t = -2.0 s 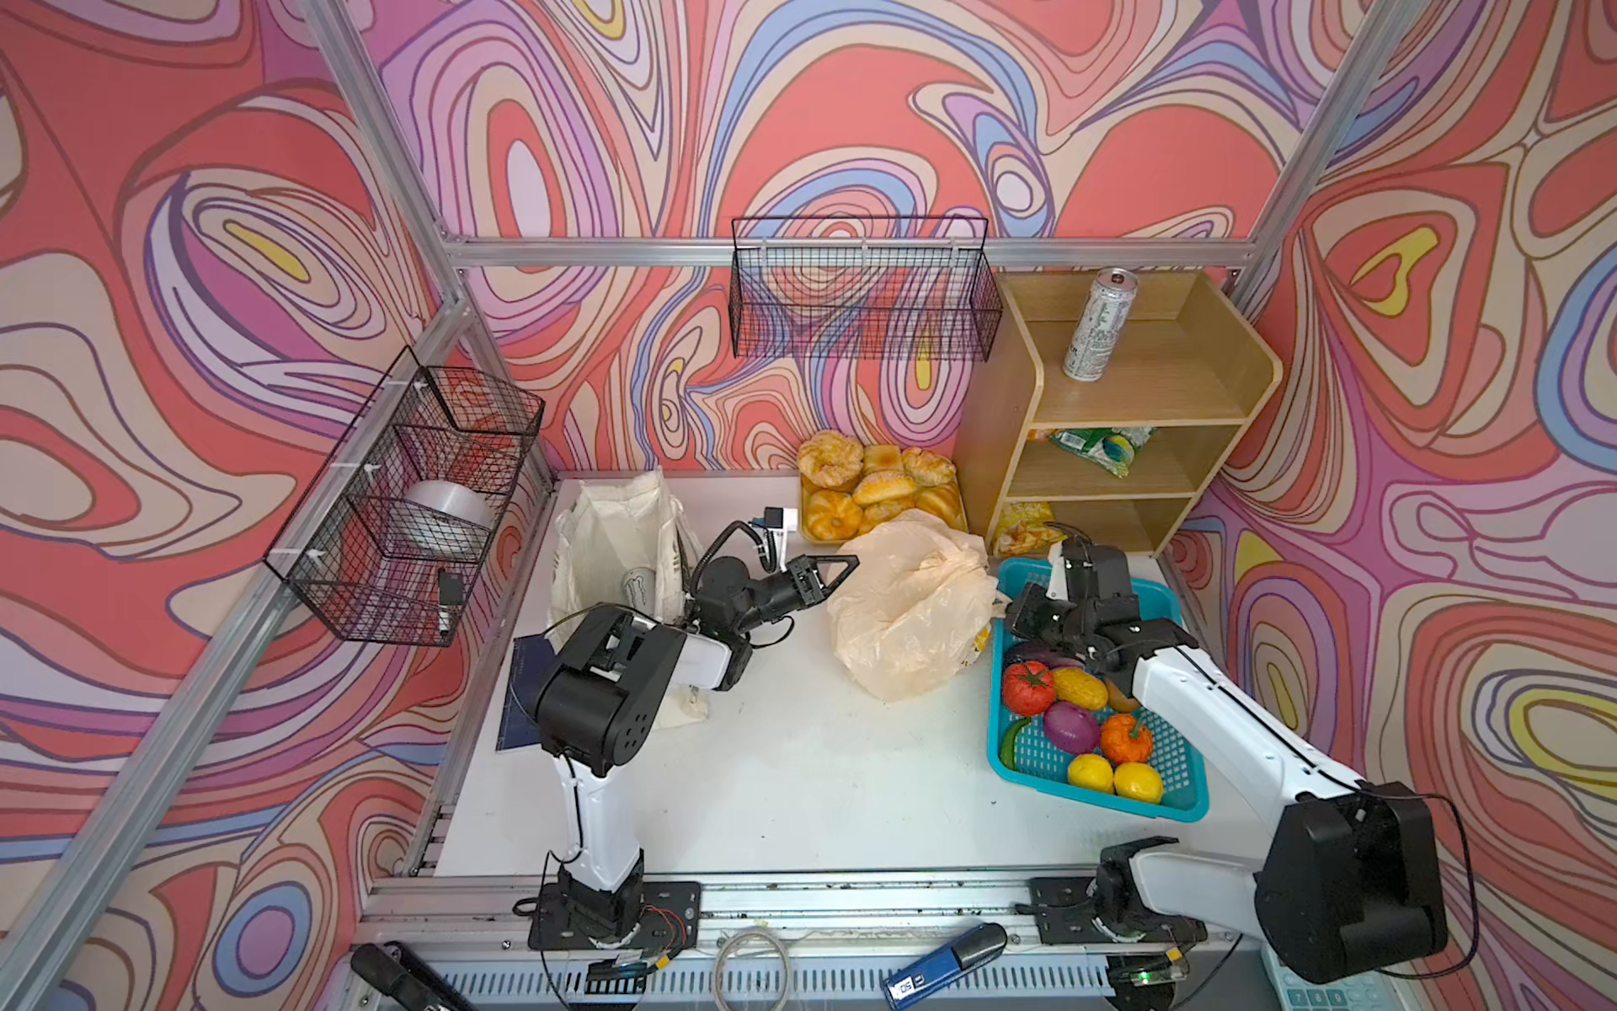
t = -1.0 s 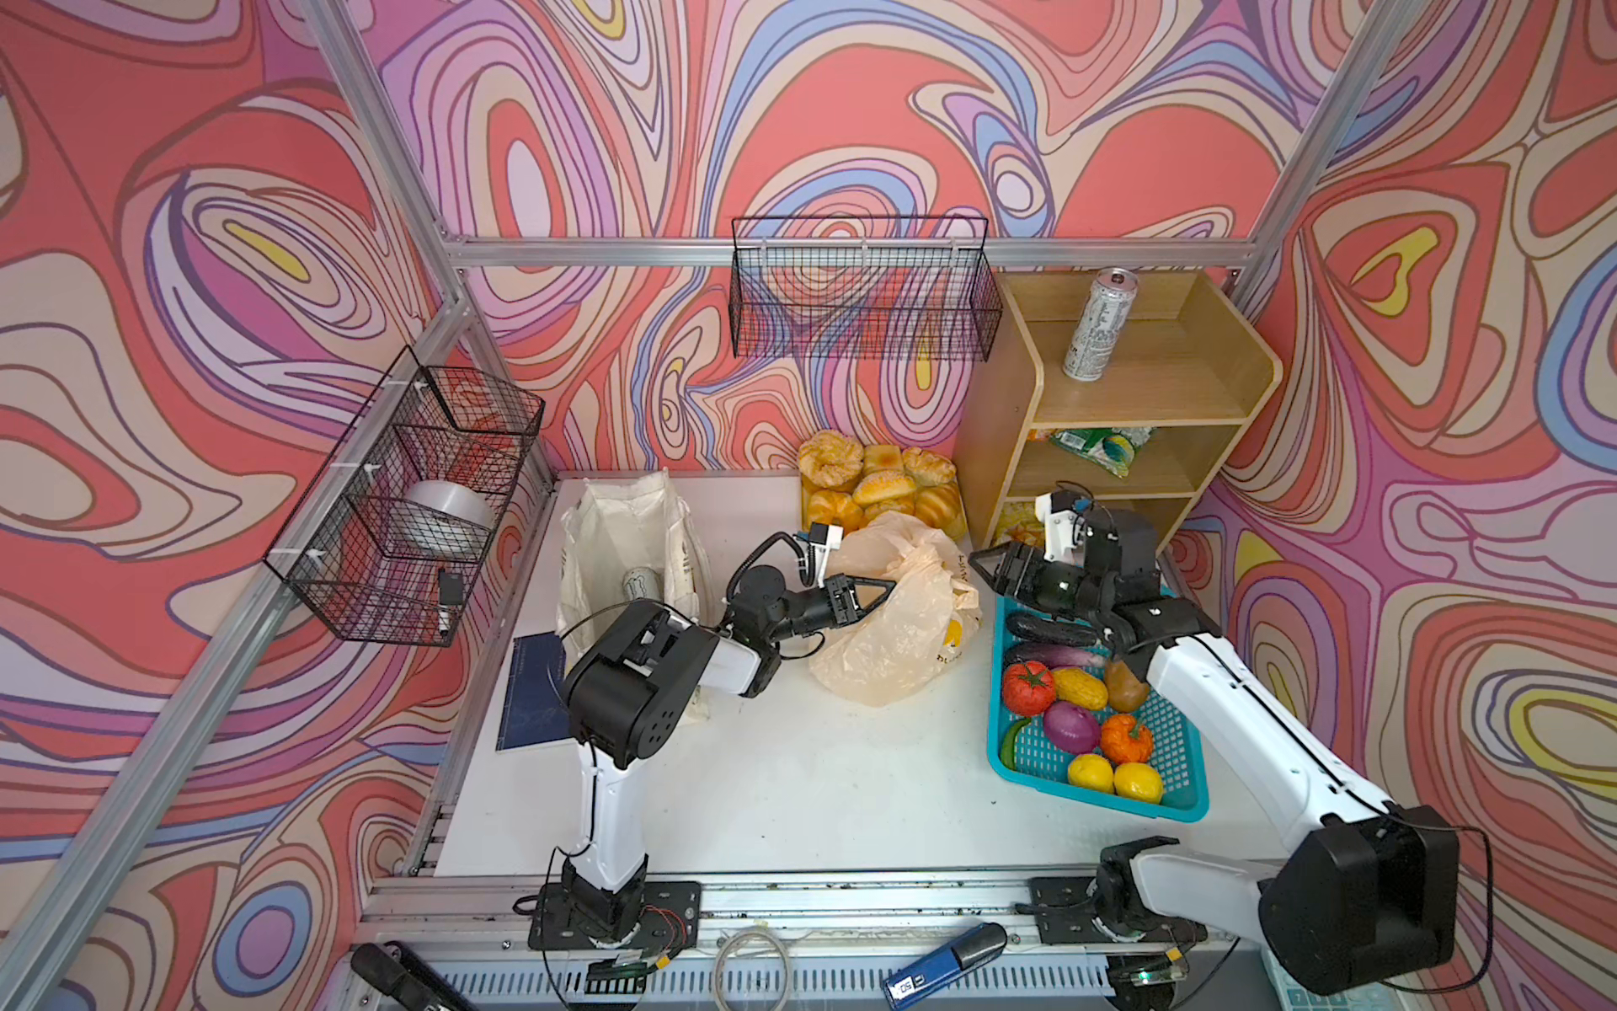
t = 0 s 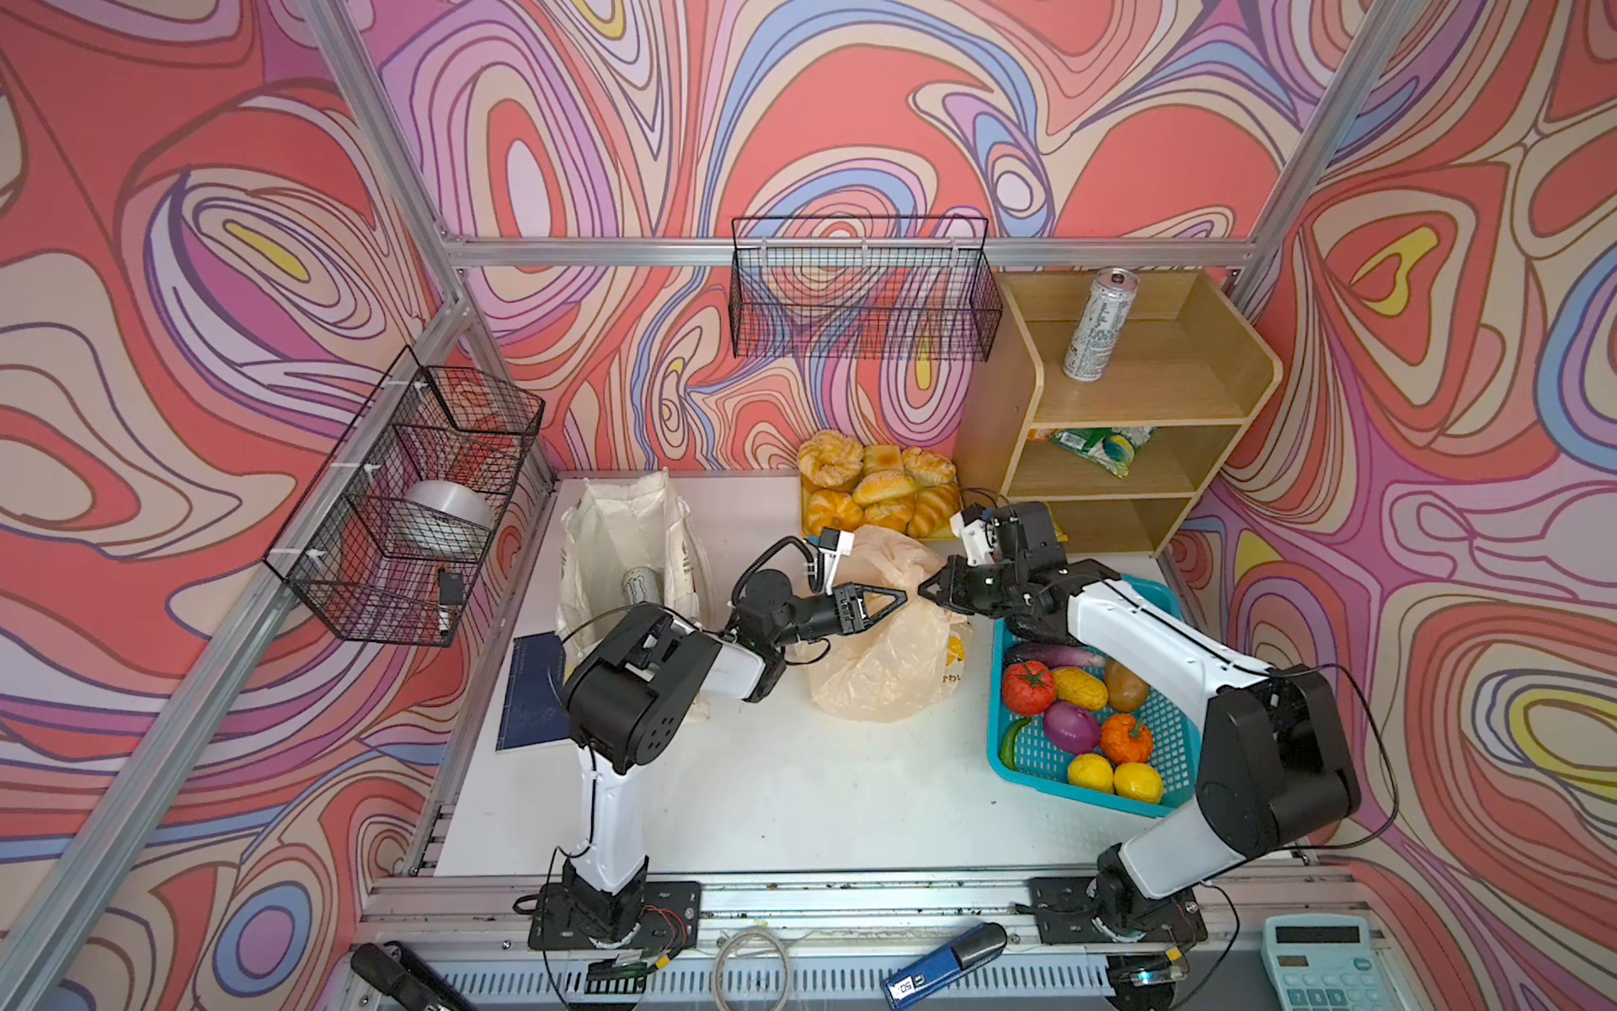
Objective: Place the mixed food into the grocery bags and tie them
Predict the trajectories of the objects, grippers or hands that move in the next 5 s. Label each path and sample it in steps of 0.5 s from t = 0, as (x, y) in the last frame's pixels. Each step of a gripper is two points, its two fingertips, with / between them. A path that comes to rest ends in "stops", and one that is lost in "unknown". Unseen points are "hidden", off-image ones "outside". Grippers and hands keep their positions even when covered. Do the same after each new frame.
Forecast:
peach plastic grocery bag: (884, 627) (883, 628) (887, 632) (881, 632) (875, 632) (887, 612) (920, 584) (882, 604) stops
robot's left gripper: (905, 597)/(905, 597) (880, 608)/(880, 608) (886, 619)/(886, 619) (888, 618)/(888, 618) (889, 616)/(889, 616) (882, 619)/(882, 619) (918, 597)/(918, 597) (862, 581)/(866, 581) stops
robot's right gripper: (920, 590)/(921, 590) (912, 588)/(912, 588) (907, 576)/(929, 581) (904, 566)/(932, 569) (883, 596)/(884, 596) (898, 580)/(898, 581) stops

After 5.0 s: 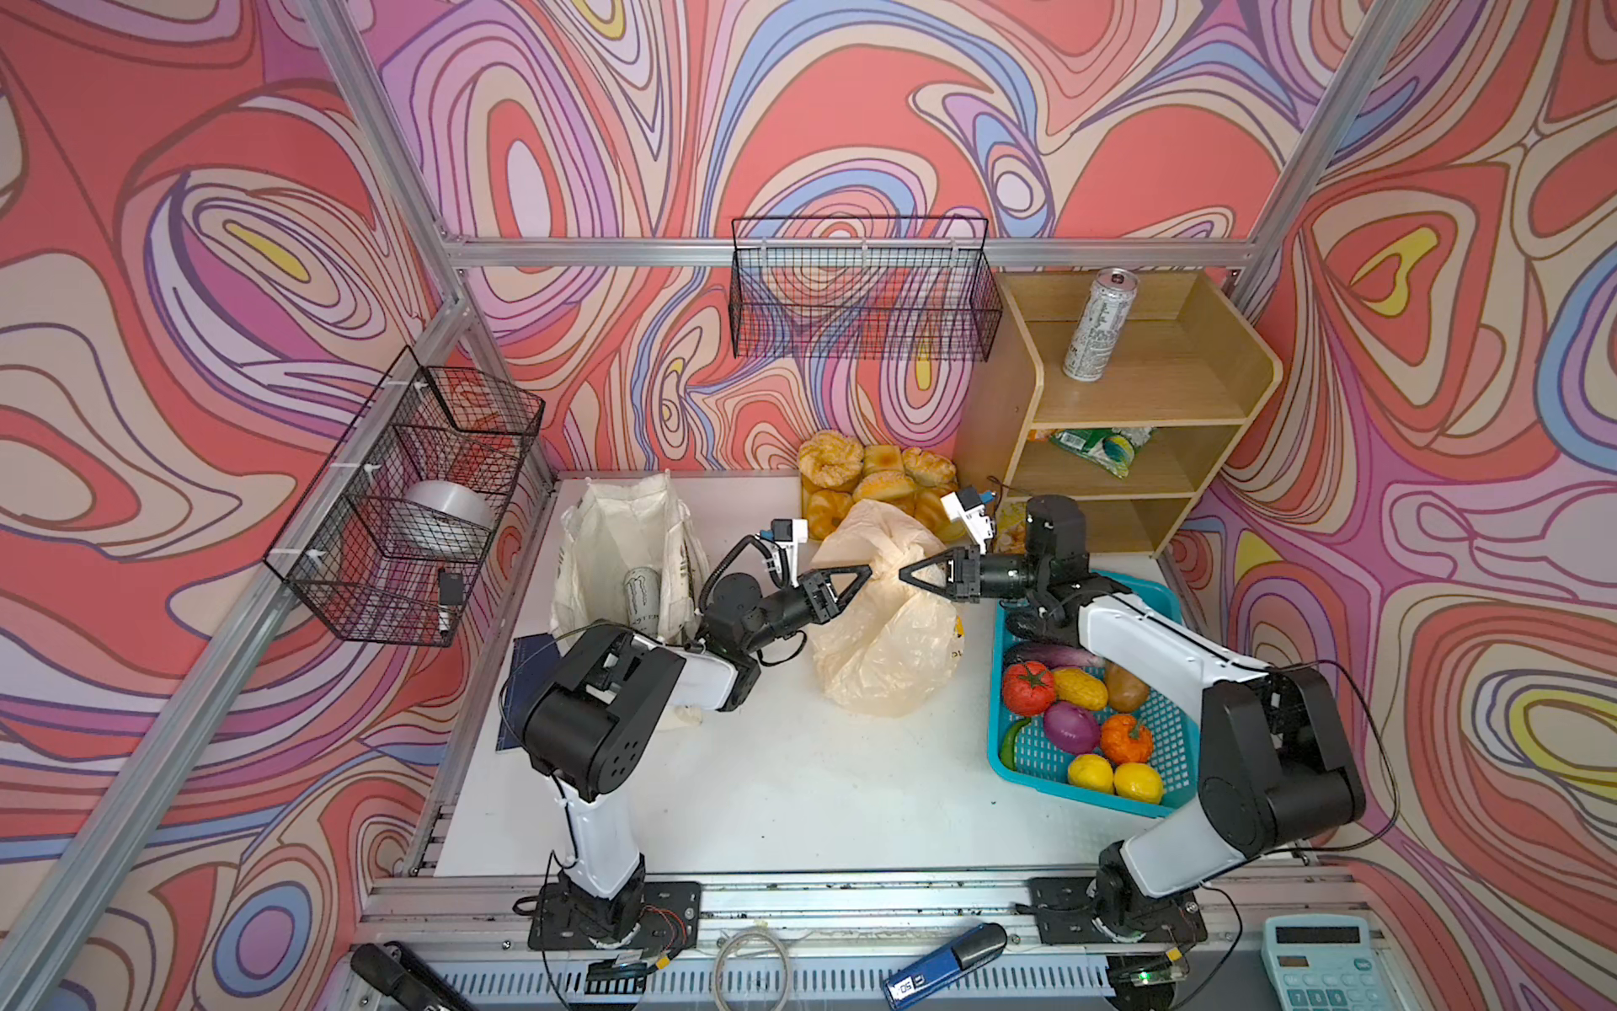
robot's right gripper: (901, 574)/(901, 574) (901, 573)/(901, 573) (912, 565)/(920, 569) (964, 585)/(982, 593) (926, 625)/(947, 629) (928, 600)/(929, 600) (971, 582)/(972, 582) (936, 588)/(937, 588) (982, 585)/(982, 586) (983, 536)/(1008, 547) (901, 556)/(928, 563)

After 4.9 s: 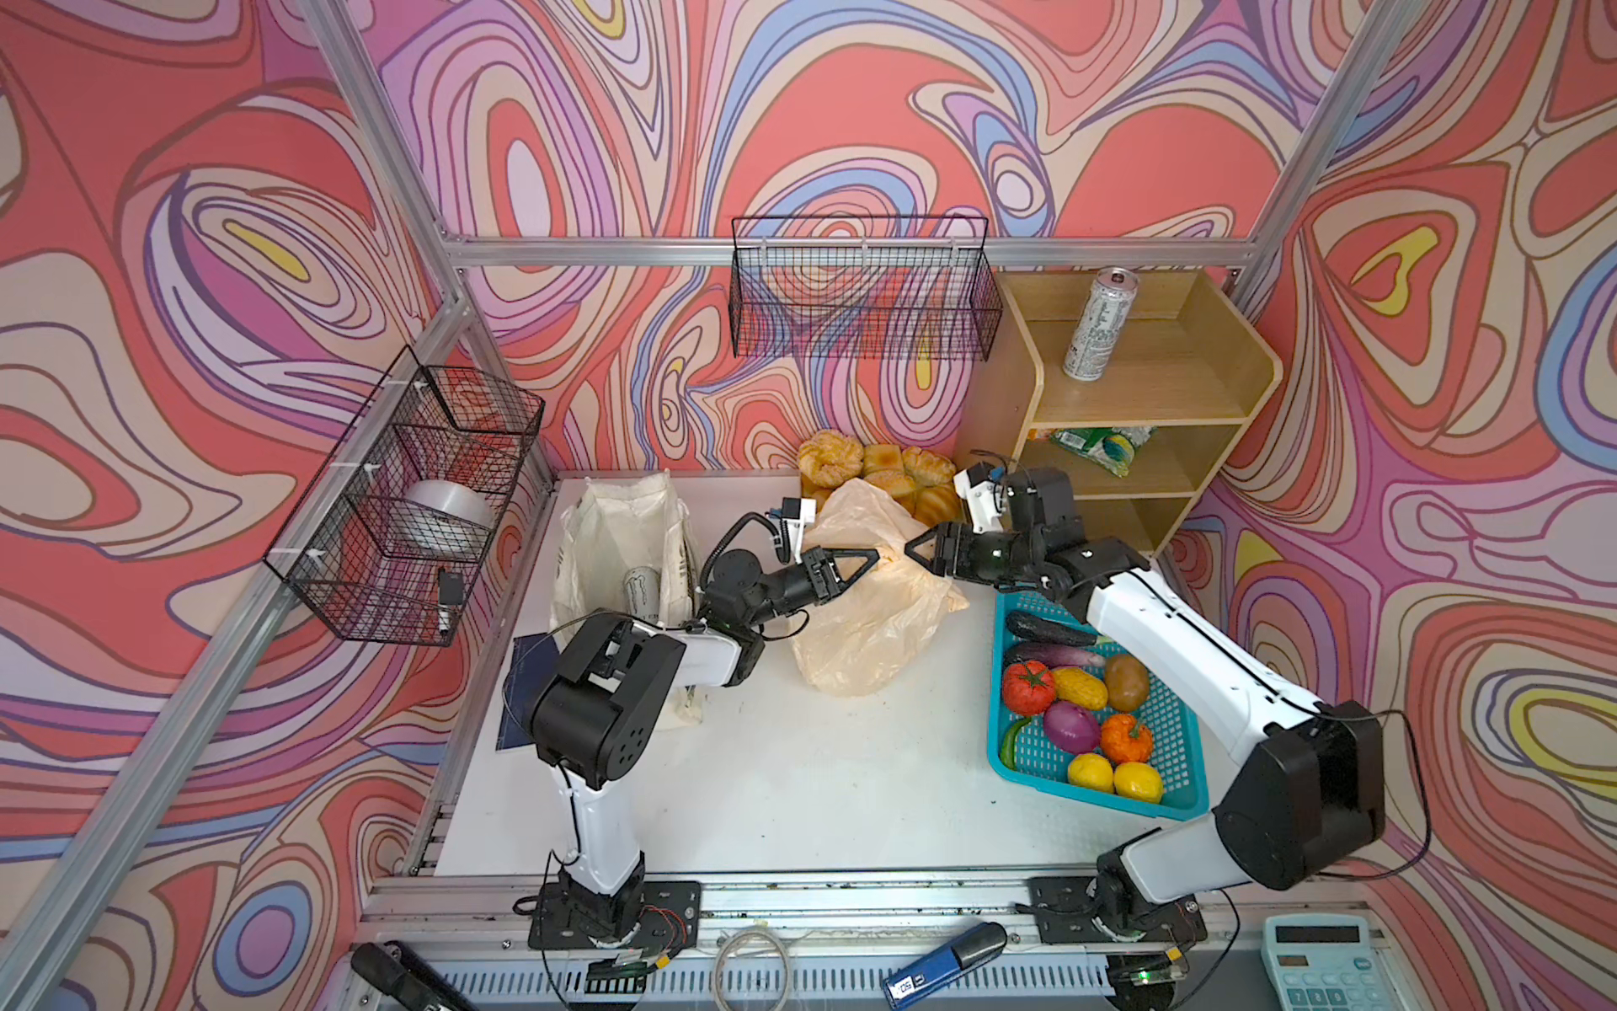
peach plastic grocery bag: (872, 589) (864, 591) (874, 574) (904, 577) (941, 587) (909, 579) (914, 581) (919, 579) (924, 575) (910, 570) (906, 570)
robot's left gripper: (878, 556)/(878, 556) (886, 558)/(886, 558) (857, 539)/(860, 536) (915, 557)/(916, 556) (957, 579)/(958, 578) (883, 552)/(886, 550) (886, 540)/(890, 541) (914, 540)/(914, 540) (921, 544)/(921, 544) (914, 549)/(918, 549) (881, 521)/(885, 523)
robot's right gripper: (907, 549)/(935, 555) (890, 566)/(913, 573) (908, 558)/(909, 558) (902, 546)/(902, 546) (896, 540)/(896, 541) (922, 536)/(922, 536) stops

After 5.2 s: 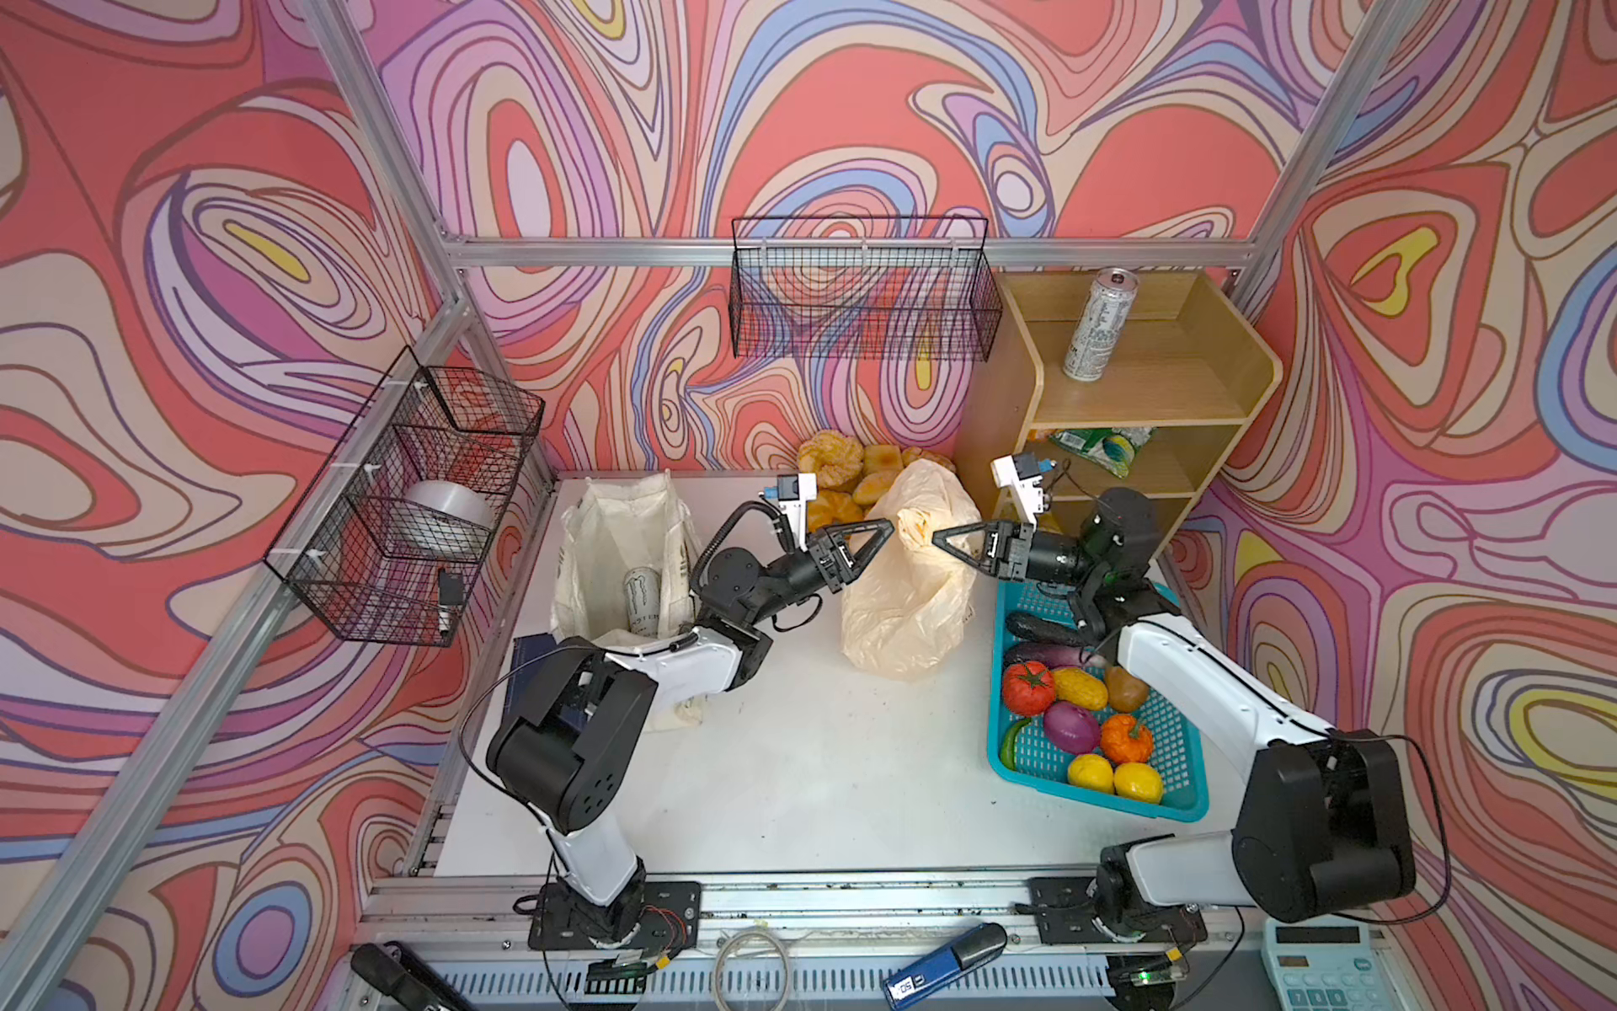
robot's left gripper: (889, 525)/(893, 527) (900, 530)/(905, 534) (908, 529)/(912, 532) (916, 535)/(916, 535) (946, 516)/(946, 516) (930, 539)/(930, 539) (899, 534)/(899, 534) stops

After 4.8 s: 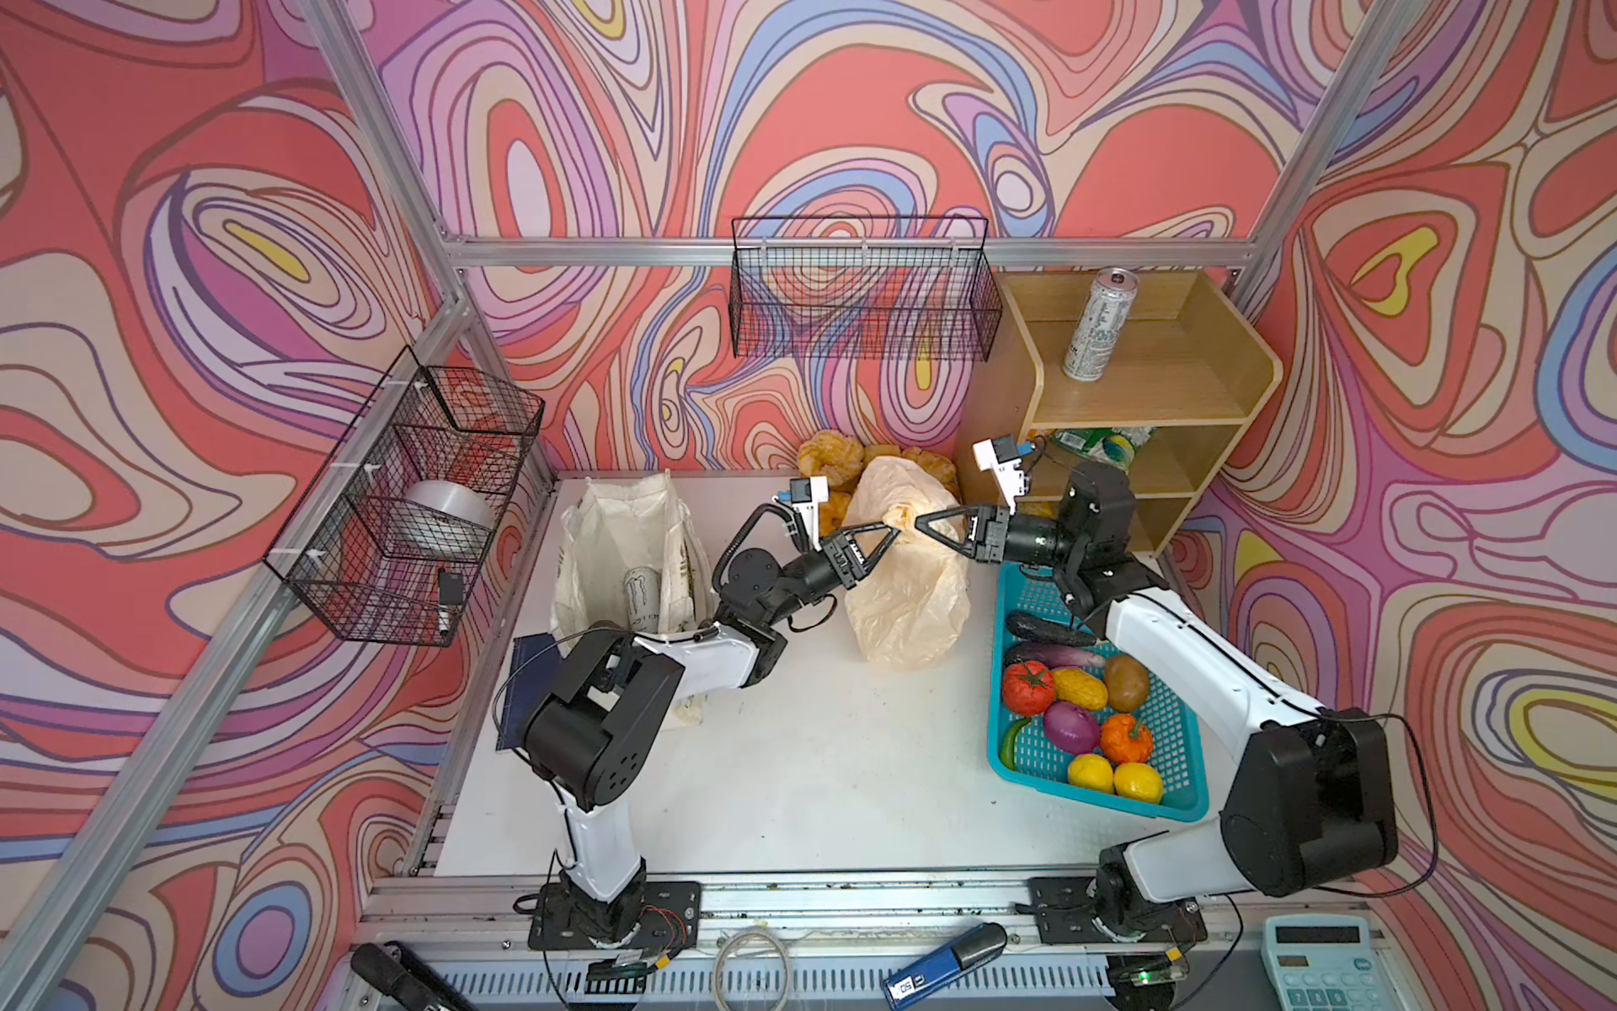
peach plastic grocery bag: (905, 564) (905, 571) (906, 577) (907, 584) (909, 584) (907, 585) (902, 587) (884, 590) (884, 598) (877, 615) (889, 629)
robot's left gripper: (899, 525)/(899, 525) (904, 527)/(907, 527) (853, 536)/(858, 536) (876, 522)/(881, 523) (885, 537)/(893, 537) (884, 539)/(893, 540) (899, 542)/(901, 542) (881, 537)/(881, 537) (886, 552)/(886, 552) (892, 563)/(892, 563) (893, 565)/(893, 565)
robot's right gripper: (917, 522)/(917, 522) (917, 523)/(917, 523) (922, 529)/(922, 529) (922, 534)/(922, 535) (922, 536)/(922, 537) (922, 538)/(922, 538) (922, 539)/(922, 539) (970, 517)/(981, 523) (952, 568)/(970, 578) (905, 559)/(928, 564) (959, 571)/(983, 578)

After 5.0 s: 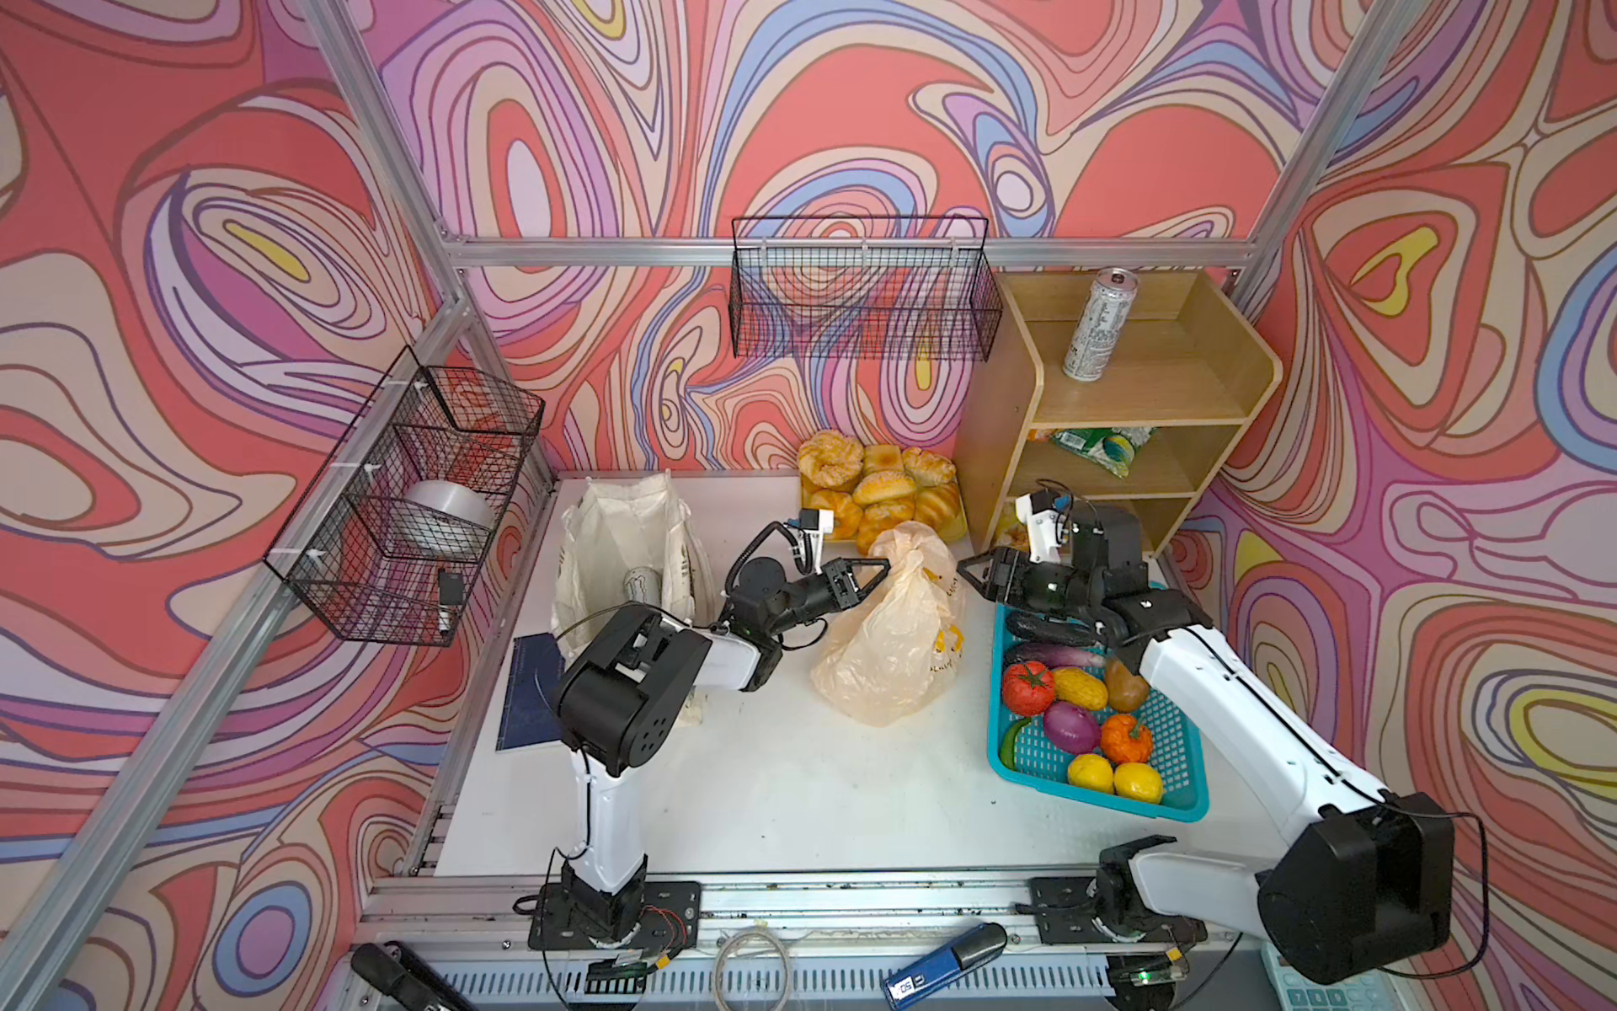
peach plastic grocery bag: (889, 629) (889, 629) (889, 629) (910, 598) (927, 579) (932, 588) (923, 586) (912, 580) (912, 587) (915, 596) (918, 608)
robot's left gripper: (893, 565)/(893, 565) (893, 565)/(893, 565) (893, 565)/(893, 565) (874, 544)/(874, 544) (845, 533)/(845, 533) (832, 542)/(832, 542) (835, 512)/(843, 509) (873, 521)/(907, 529) (867, 507)/(918, 519) (883, 517)/(935, 536) (928, 563)/(928, 563)
robot's right gripper: (959, 567)/(983, 575) (933, 589)/(951, 599) (928, 605)/(930, 606) (995, 577)/(995, 577) (1022, 571)/(1022, 571) (1041, 586)/(1041, 587) (1043, 565)/(1044, 565) (973, 577)/(986, 589) (984, 571)/(1018, 597) (996, 572)/(1033, 597) (1003, 569)/(1040, 593)

